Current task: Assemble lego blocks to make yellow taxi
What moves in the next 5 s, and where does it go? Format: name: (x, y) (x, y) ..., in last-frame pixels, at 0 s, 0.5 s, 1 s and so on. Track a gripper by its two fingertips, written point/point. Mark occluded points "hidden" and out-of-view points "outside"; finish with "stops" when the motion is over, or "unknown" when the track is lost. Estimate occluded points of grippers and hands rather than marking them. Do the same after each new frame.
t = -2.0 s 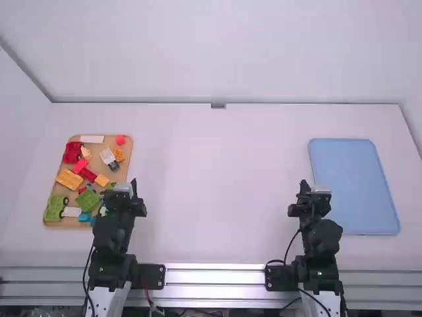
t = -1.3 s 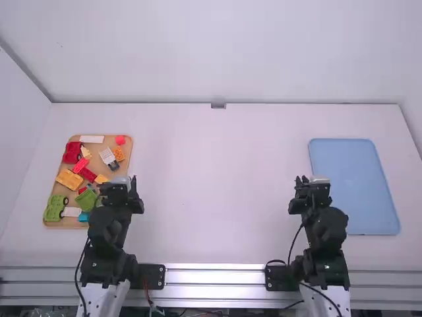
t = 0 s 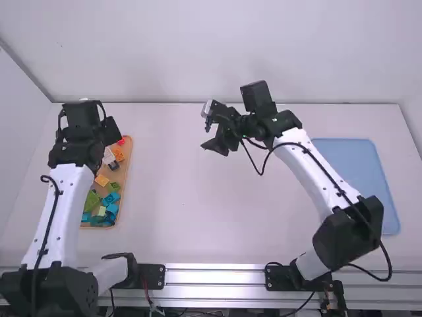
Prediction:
robot's left gripper: (82, 137)/(109, 127) (56, 147)/(84, 130) (46, 162)/(68, 139) (45, 160)/(68, 138) (52, 184)/(72, 163) (63, 192)/(80, 174) (60, 190)/(78, 172) (64, 193)/(80, 177) (62, 191)/(80, 174) (67, 194)/(83, 179) (70, 191)/(80, 182)
robot's right gripper: (203, 145)/(210, 121) (179, 144)/(182, 116) (180, 145)/(186, 116) (180, 145)/(186, 116) (180, 144)/(186, 116) (182, 142)/(189, 114) stops

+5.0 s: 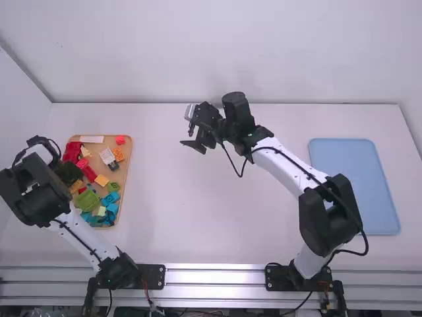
yellow lego car base: (70, 182) (77, 153) (186, 162) (210, 199) (209, 192) stops
robot's left gripper: (70, 191)/(80, 182) (68, 158)/(83, 151) (174, 164)/(182, 174) (202, 192)/(203, 205) (201, 185)/(201, 199) (202, 184)/(200, 208) (175, 150)/(185, 173) (97, 148)/(129, 148) (52, 181)/(76, 157) (51, 157)/(78, 141) (72, 152)/(92, 143)
robot's right gripper: (182, 141)/(189, 113) (188, 136)/(198, 109) (211, 148)/(217, 119) (224, 153)/(230, 124) (224, 153)/(230, 124) (222, 151)/(227, 121) (213, 141)/(219, 110) (190, 140)/(197, 112) (181, 147)/(188, 119) (179, 146)/(186, 117) (187, 139)/(196, 112)

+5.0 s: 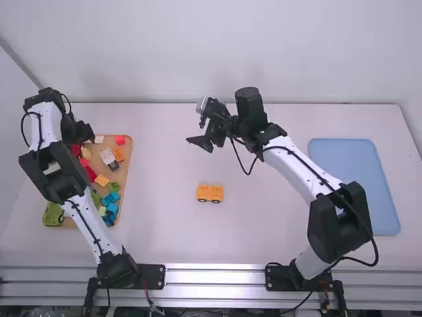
small yellow lego brick: (86, 153) (87, 153) (87, 154) (88, 152) (83, 141) (128, 133) hidden (206, 139) (213, 143) stops
robot's left gripper: (72, 152)/(92, 143) (81, 151)/(93, 145) (85, 156)/(96, 151) (88, 156)/(95, 152) (88, 156)/(92, 154) (108, 116)/(114, 116) (183, 135)/(187, 138) (207, 140)/(211, 144) (213, 146)/(216, 150) (212, 144)/(216, 149) (207, 137)/(220, 153)
robot's right gripper: (187, 139)/(196, 112) (187, 139)/(196, 112) (188, 139)/(197, 112) (189, 138)/(198, 111) (191, 137)/(201, 110) (198, 131)/(211, 108) (213, 140)/(222, 119) (213, 143)/(218, 132) (211, 148)/(216, 140) (208, 147)/(213, 140) (207, 146)/(210, 142)

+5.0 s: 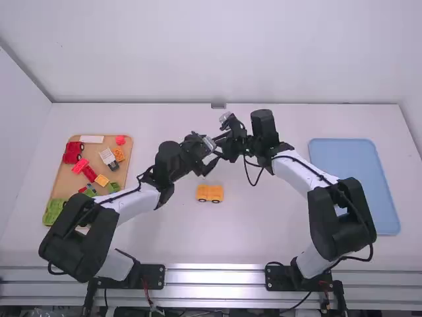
small yellow lego brick: (212, 145) (213, 151) (208, 151) (208, 151) (208, 151) (210, 146) (213, 131) (215, 125) (215, 122) (221, 126) (231, 132)
robot's left gripper: (207, 137)/(220, 153) (199, 133)/(210, 155) (212, 147)/(212, 164) (210, 149)/(211, 161) (210, 152)/(210, 160) (211, 146)/(211, 153) (216, 130)/(217, 138) (216, 124)/(218, 132) (215, 122)/(217, 130) (216, 122)/(218, 131) (202, 118)/(214, 138)
robot's right gripper: (207, 146)/(210, 142) (212, 147)/(214, 141) (207, 153)/(207, 146) (207, 153)/(208, 146) (207, 154)/(208, 146) (206, 151)/(207, 132) (212, 136)/(211, 120) (211, 132)/(211, 119) (215, 128)/(214, 116) (214, 126)/(214, 118) (224, 120)/(228, 114)

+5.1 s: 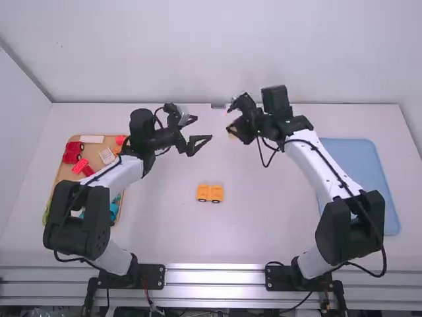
small yellow lego brick: (233, 133) (247, 180) (244, 188) stops
robot's left gripper: (196, 117)/(209, 136) (178, 110)/(194, 127) (175, 111)/(192, 127) (175, 112)/(192, 128) (175, 113)/(192, 129) (175, 114)/(192, 130) (175, 114)/(193, 130) (175, 114)/(193, 130) (175, 115)/(193, 131) (175, 117)/(193, 132) (170, 123)/(189, 134)
robot's right gripper: (228, 129)/(233, 125) (241, 175)/(248, 173) (240, 182)/(247, 182) (246, 189)/(252, 193) (248, 183)/(251, 189) (246, 187)/(248, 193) (246, 187)/(248, 193) (243, 179)/(250, 201) (251, 175)/(262, 197) (259, 124)/(284, 137) (256, 132)/(274, 114)

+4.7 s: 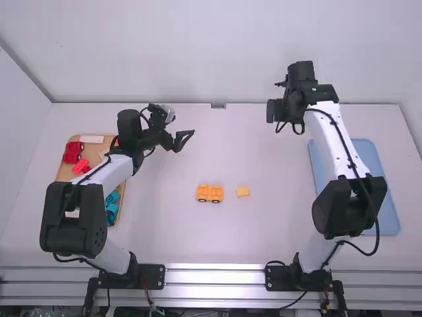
yellow lego car base: (210, 193) (210, 193) (210, 193) (210, 193) (210, 193) (210, 193) (210, 193) (210, 193) (211, 188) (212, 184) (212, 183)
small yellow lego brick: (243, 192) (243, 192) (243, 192) (243, 192) (243, 191) (243, 191) (243, 188) (240, 178) (237, 166) (233, 158) (231, 161)
robot's left gripper: (175, 117)/(192, 132) (171, 129)/(189, 141) (190, 158)/(192, 184) (193, 160)/(193, 187) (204, 164)/(201, 192) (206, 162)/(205, 190) (208, 174)/(206, 199) (209, 183)/(207, 205) (211, 182)/(210, 196) (211, 179)/(211, 192) (211, 177)/(211, 191)
robot's right gripper: (271, 115)/(300, 114) (252, 155)/(255, 131) (238, 177)/(234, 151) (243, 192)/(242, 167) (243, 198)/(241, 178) (242, 194)/(241, 182) (243, 193)/(243, 187) (240, 183)/(238, 177) (238, 170)/(237, 163) (235, 161)/(234, 154) (235, 162)/(234, 155)

